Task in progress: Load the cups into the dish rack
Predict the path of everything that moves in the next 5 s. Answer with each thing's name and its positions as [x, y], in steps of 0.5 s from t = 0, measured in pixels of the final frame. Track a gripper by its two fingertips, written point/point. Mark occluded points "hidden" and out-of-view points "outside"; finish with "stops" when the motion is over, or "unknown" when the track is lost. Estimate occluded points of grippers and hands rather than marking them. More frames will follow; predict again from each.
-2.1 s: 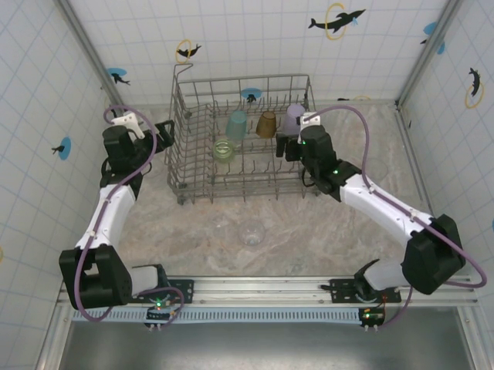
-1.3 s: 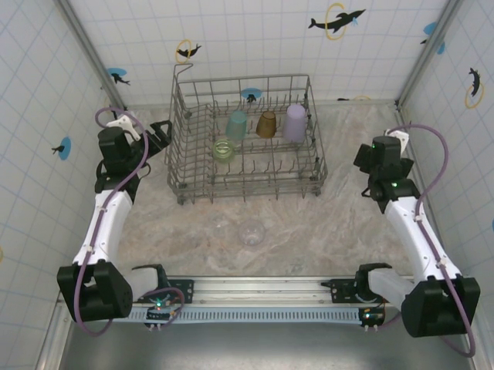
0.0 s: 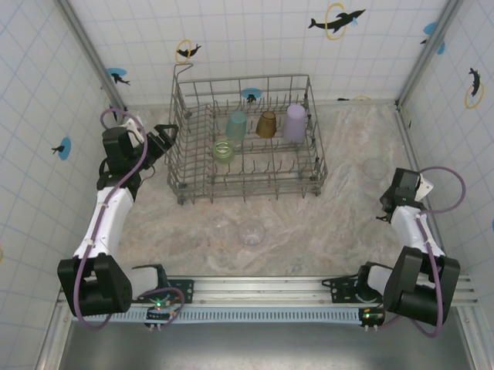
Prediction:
gray wire dish rack: [246, 140] [246, 140] [246, 140] [246, 140] [246, 140] [246, 140] [246, 140] [247, 140] [255, 137] [259, 135] [259, 135]
teal cup: [237, 126] [237, 126] [237, 126] [237, 126] [237, 126] [237, 126] [237, 126] [237, 126] [243, 123] stops
amber cup: [266, 125] [266, 125] [266, 125] [266, 125] [266, 125] [266, 125] [266, 125] [267, 124] [273, 121] stops
lavender cup: [295, 123] [295, 123] [295, 123] [295, 123] [295, 123] [295, 123] [295, 123] [295, 122] [301, 119] [304, 116] [304, 116]
light green glass cup: [224, 151] [224, 151] [224, 151] [224, 151] [224, 151] [224, 151] [224, 151] [225, 151] [232, 149] [237, 149] [237, 149]
narrow clear cup: hidden hidden hidden hidden hidden [319, 138] [283, 131] [267, 133] [257, 135] [256, 138] [259, 140]
robot's left gripper: [162, 142]/[176, 127] [163, 143]/[177, 129] [163, 143]/[176, 131] [162, 147]/[177, 133] [164, 150]/[178, 136] [165, 151]/[178, 135] [166, 149]/[178, 132] [170, 140]/[179, 121] [194, 137]/[203, 117] [187, 133]/[199, 114] [163, 115]/[182, 97]
robot's right gripper: [395, 196]/[414, 211] [399, 200]/[408, 207] [403, 200]/[404, 200] [402, 175]/[403, 175] [364, 141]/[364, 141] [304, 136]/[305, 136] [277, 133]/[277, 133] [265, 137]/[266, 137] [257, 136]/[257, 136] [257, 139]/[257, 139] [262, 141]/[262, 141]

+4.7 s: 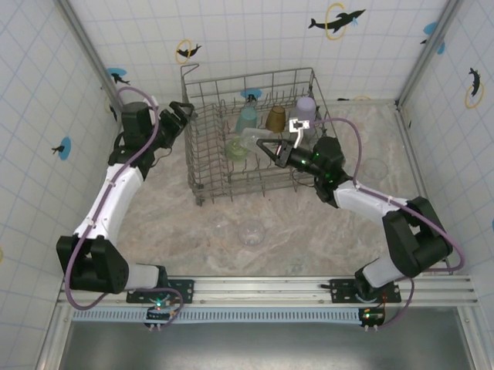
gray wire dish rack: [259, 135] [259, 135] [259, 135] [261, 135] [267, 135] stops
teal cup: [246, 122] [246, 122] [246, 122] [248, 121] [254, 122] stops
amber cup: [276, 119] [276, 119] [276, 119] [278, 119] [284, 121] stops
lavender cup: [304, 116] [304, 116] [304, 116] [306, 116] [312, 119] stops
narrow clear cup: [257, 140] [261, 141] [264, 141] [267, 141] [268, 141] [269, 142] [268, 139] [267, 134] [266, 128] [267, 121] [270, 120]
robot's left gripper: [179, 126]/[192, 107] [165, 112]/[185, 96] [181, 106]/[189, 101] [191, 101]/[191, 101] [199, 99]/[202, 98] [188, 95]/[211, 87] [167, 77]/[192, 64] [205, 113]/[220, 95] [227, 105]/[238, 86] [256, 121]/[266, 103] [265, 119]/[271, 108]
robot's right gripper: [258, 141]/[258, 141] [263, 142]/[263, 142] [266, 143]/[267, 143] [267, 143]/[268, 143] [267, 143]/[268, 143] [267, 144]/[268, 144] [269, 143]/[269, 143] [270, 135]/[271, 135] [270, 129]/[270, 129] [272, 122]/[272, 122] [273, 120]/[273, 120]

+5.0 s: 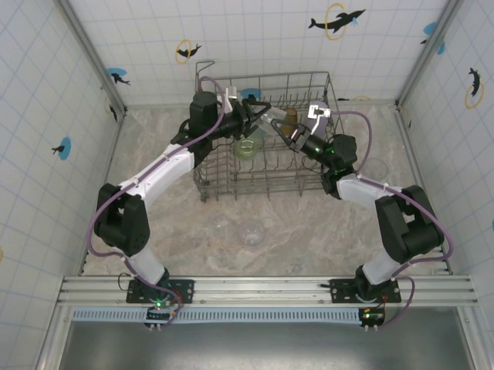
narrow clear cup: [270, 120] [270, 122] [271, 125] hidden hidden hidden hidden [282, 140] stops
robot's left gripper: [265, 119]/[270, 108] [272, 121]/[277, 111] [266, 120]/[276, 113] [270, 118]/[285, 115] [269, 121]/[285, 121] [273, 129]/[288, 130] [272, 130]/[291, 131] [272, 125]/[296, 124] [256, 111]/[282, 109] [231, 125]/[257, 123] [207, 147]/[235, 146]
robot's right gripper: [273, 120]/[273, 120] [278, 118]/[280, 118] [292, 129]/[305, 129] [306, 145]/[324, 146] [313, 148]/[333, 149] [316, 150]/[335, 152] [318, 150]/[338, 152] [320, 151]/[340, 154] [321, 149]/[342, 154] [331, 144]/[357, 152] [352, 144]/[378, 157]

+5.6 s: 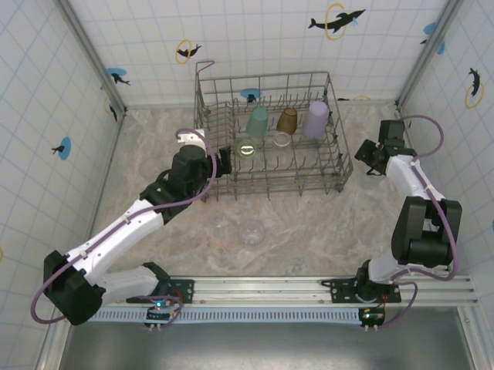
wide clear cup: [375, 170] [375, 170] [375, 169] [371, 161] [359, 144] [335, 134] [309, 132] [292, 133] [281, 133] [270, 133] [263, 133]
robot's left gripper: [200, 151]/[228, 149] [199, 150]/[226, 146] [200, 150]/[226, 146] [203, 148]/[228, 143] [212, 146]/[236, 140] [223, 142]/[246, 136] [234, 135]/[256, 128] [239, 132]/[254, 118] [252, 132]/[261, 115] [254, 136]/[261, 119] [254, 135]/[259, 121]
robot's right gripper: [361, 152]/[377, 161] [360, 165]/[367, 169] [367, 162]/[367, 162] [371, 150]/[371, 151] [357, 135]/[357, 135] [323, 133]/[324, 133] [306, 133]/[307, 133] [290, 134]/[290, 134] [279, 135]/[279, 135] [274, 134]/[274, 134] [265, 132]/[266, 132]

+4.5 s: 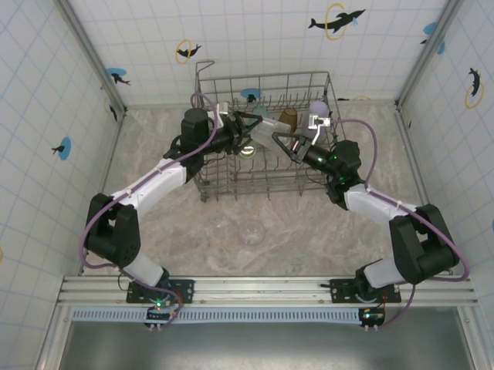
wide clear cup: [270, 133] [263, 133] [261, 130] [259, 118] [242, 113] hidden hidden hidden hidden hidden hidden
robot's left gripper: [254, 136]/[261, 119] [254, 135]/[259, 121] [253, 131]/[257, 118] [244, 115]/[254, 106] [222, 105]/[239, 102] [204, 104]/[222, 102] [203, 105]/[220, 105] [203, 115]/[220, 114] [202, 116]/[220, 113] [202, 113]/[226, 107] [204, 110]/[228, 102]
robot's right gripper: [274, 134]/[274, 134] [265, 131]/[265, 132] [261, 126]/[262, 127] [267, 127]/[272, 127] [282, 136]/[293, 138] [287, 141]/[301, 143] [291, 141]/[305, 143] [294, 140]/[308, 142] stops

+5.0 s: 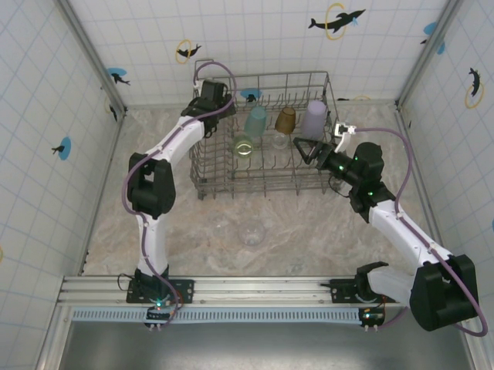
robot's left gripper: [204, 110]/[228, 102] [221, 106]/[242, 97] [233, 105]/[251, 95] [234, 101]/[249, 90] [224, 119]/[242, 111] [213, 150]/[233, 145] [202, 152]/[224, 145] [202, 182]/[224, 176] [206, 217]/[227, 213] [219, 228]/[240, 227] [230, 229]/[247, 229]
robot's right gripper: [295, 139]/[309, 142] [296, 140]/[310, 143] [296, 144]/[311, 148] [297, 145]/[311, 148] [296, 149]/[312, 153] [294, 150]/[312, 155] [290, 149]/[308, 154] [288, 152]/[307, 157] [284, 153]/[303, 158] stops

